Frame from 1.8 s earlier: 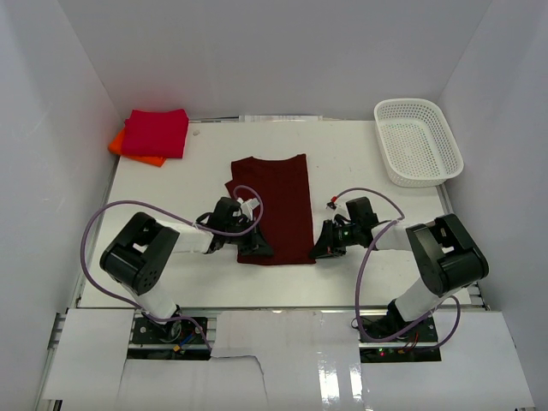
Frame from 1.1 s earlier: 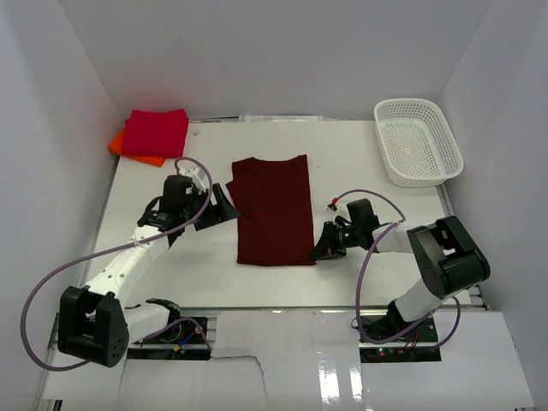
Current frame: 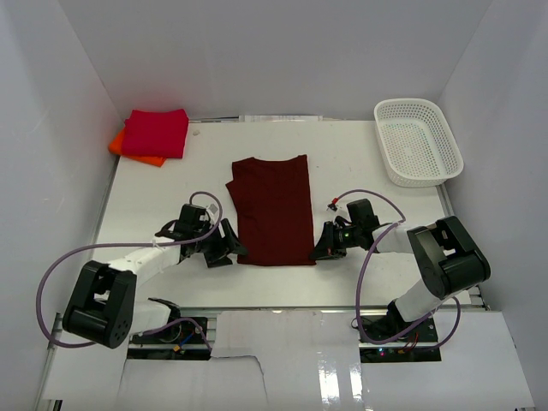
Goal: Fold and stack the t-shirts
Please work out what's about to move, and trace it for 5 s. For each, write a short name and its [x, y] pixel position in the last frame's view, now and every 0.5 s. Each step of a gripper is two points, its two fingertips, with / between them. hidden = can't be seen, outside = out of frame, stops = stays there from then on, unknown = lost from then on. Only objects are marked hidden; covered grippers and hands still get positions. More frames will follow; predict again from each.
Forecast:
dark maroon t-shirt: [273, 211] [273, 211] [276, 215] [279, 227] [280, 223] [280, 211] [278, 203] [278, 196] [279, 187] [281, 176] [282, 169]
robot's left gripper: [232, 261]/[247, 252] [239, 259]/[248, 254] [245, 260]/[245, 260] [248, 275]/[248, 275] [250, 264]/[250, 264] [245, 232]/[245, 232] [248, 200]/[248, 200] [252, 186]/[252, 186] [253, 171]/[253, 171] [254, 158]/[254, 158] [258, 148]/[258, 148]
robot's right gripper: [310, 257]/[310, 257] [310, 257]/[310, 257] [312, 261]/[312, 261] [318, 275]/[318, 275] [319, 271]/[319, 271] [313, 239]/[313, 239] [311, 210]/[311, 210] [312, 198]/[312, 198] [311, 181]/[311, 181] [311, 166]/[311, 166] [314, 155]/[314, 155]

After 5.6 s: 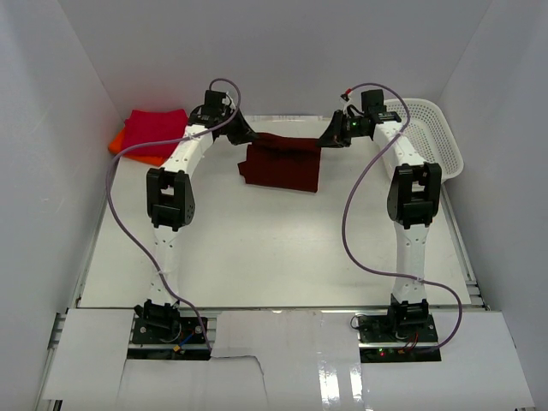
dark maroon t-shirt: [283, 163] [282, 164] [282, 164] [282, 164] [282, 164] [283, 166] [283, 194] [282, 225] [279, 239] stops
robot's left gripper: [258, 138]/[258, 138] [252, 147]/[262, 140] [240, 139]/[256, 129] [236, 133]/[254, 127] [241, 160]/[259, 157] [253, 161]/[253, 161] [253, 181]/[253, 181] [251, 229]/[251, 229] [237, 222]/[240, 221] [249, 209]/[250, 209] [270, 241]/[270, 241]
robot's right gripper: [316, 145]/[316, 145] [314, 150]/[317, 153] [317, 147]/[323, 149] [315, 156]/[325, 160] [308, 172]/[318, 178] [311, 179]/[311, 179] [312, 194]/[312, 194] [319, 251]/[319, 251] [324, 250]/[333, 251] [323, 237]/[323, 237] [297, 229]/[297, 229]

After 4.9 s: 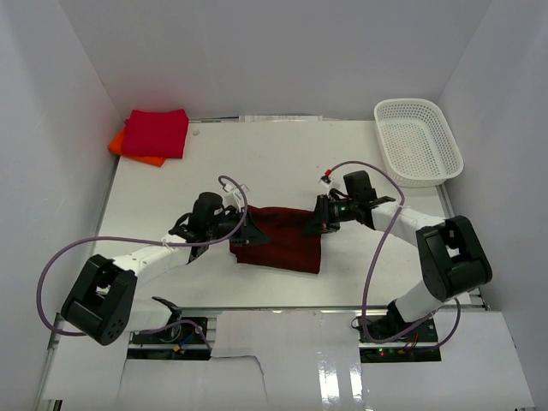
robot's left gripper: [269, 239]/[269, 239] [270, 259]/[270, 259] [274, 263]/[274, 263] stops
robot's right gripper: [301, 232]/[301, 232] [275, 226]/[275, 226] [263, 230]/[263, 230] [261, 225]/[261, 225] [261, 190]/[261, 190] [267, 196]/[267, 196] [260, 209]/[260, 209] [252, 205]/[252, 205] [253, 191]/[253, 191] [280, 205]/[280, 205] [303, 230]/[303, 230]

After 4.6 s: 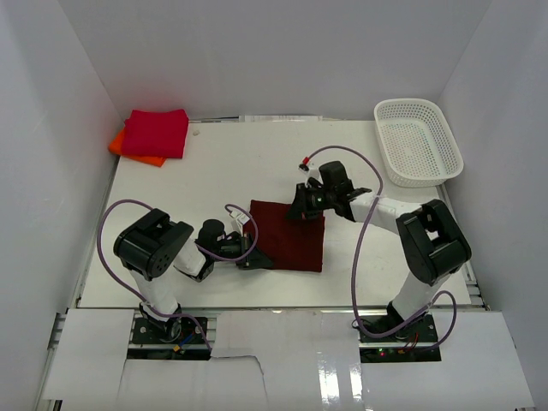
dark maroon t-shirt: [281, 236] [281, 236] [281, 236] [281, 236] [281, 236] [281, 236] [281, 236] [281, 237] [284, 239] [266, 216] [239, 176]
robot's left gripper: [272, 263]/[272, 263] [272, 263]/[272, 263] [272, 263]/[272, 263] [272, 263]/[272, 263] [269, 214]/[281, 216] [232, 237]/[256, 235] [233, 232]/[256, 230] [252, 229]/[257, 228] [259, 232]/[260, 232] [241, 198]/[242, 198] [217, 160]/[218, 160]
robot's right gripper: [285, 216]/[285, 216] [308, 228]/[308, 228] [319, 216]/[319, 216] [322, 207]/[324, 207] [324, 212]/[333, 212] [327, 232]/[344, 232] [329, 238]/[345, 237] stops

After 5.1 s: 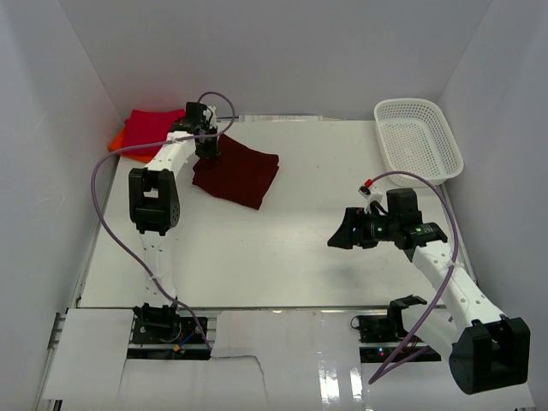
dark maroon t-shirt: [236, 172] [197, 139] [176, 130] [165, 125] [160, 123] [159, 123] [159, 124] [160, 128] stops
robot's left gripper: [216, 156]/[216, 156] [180, 124]/[180, 124] [157, 114]/[158, 113] [140, 111]/[140, 111] [134, 109]/[134, 109] [133, 108]/[134, 108] [131, 113]/[132, 113] [131, 125]/[137, 123] [120, 124]/[139, 118] [113, 102]/[138, 94] [140, 149]/[167, 141]
robot's right gripper: [328, 242]/[344, 241] [329, 246]/[345, 247] [327, 248]/[343, 250] [320, 250]/[337, 253] [316, 251]/[333, 254] [314, 251]/[331, 254] [311, 251]/[329, 254] [310, 250]/[327, 254] [308, 251]/[326, 255] [308, 248]/[325, 250] [310, 240]/[326, 239]

